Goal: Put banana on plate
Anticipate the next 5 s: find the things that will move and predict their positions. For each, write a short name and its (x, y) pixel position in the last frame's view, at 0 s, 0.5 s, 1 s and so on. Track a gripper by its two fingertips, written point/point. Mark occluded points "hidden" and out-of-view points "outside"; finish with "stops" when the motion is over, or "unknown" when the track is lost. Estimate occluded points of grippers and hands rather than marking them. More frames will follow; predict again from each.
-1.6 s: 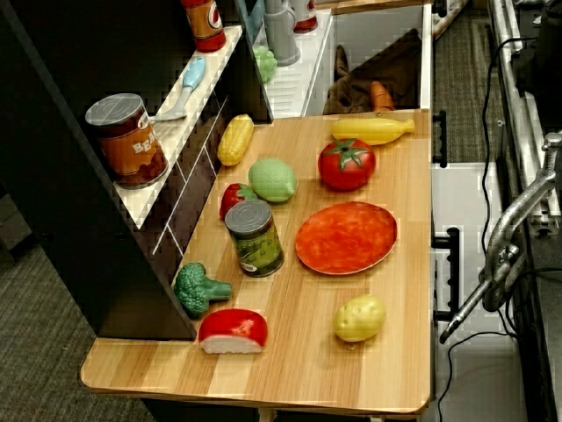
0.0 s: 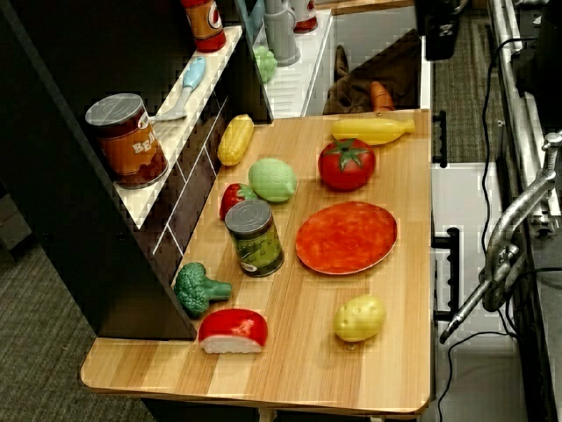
yellow toy banana: (371, 131) (371, 131) (371, 131) (371, 131) (371, 131) (374, 129) (379, 116) (390, 86) (385, 85) (356, 125) (331, 196)
black robot gripper: (439, 58)/(427, 33) (398, 93)/(389, 62) (375, 118)/(367, 83) (376, 126)/(368, 91) (378, 134)/(370, 99) (384, 139)/(377, 110) (394, 131)/(388, 104) (410, 103)/(403, 75) (409, 102)/(401, 74) (383, 142)/(373, 115) (364, 212)/(352, 184)

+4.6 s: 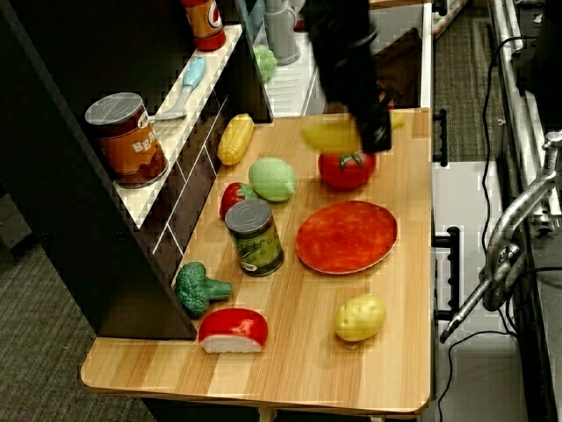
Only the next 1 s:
yellow toy banana: (350, 133) (326, 212) (340, 220)
green-labeled can: (254, 238) (242, 245) (240, 246)
black robot gripper: (378, 150)/(367, 123) (360, 228)/(348, 199) (371, 236)/(359, 207)

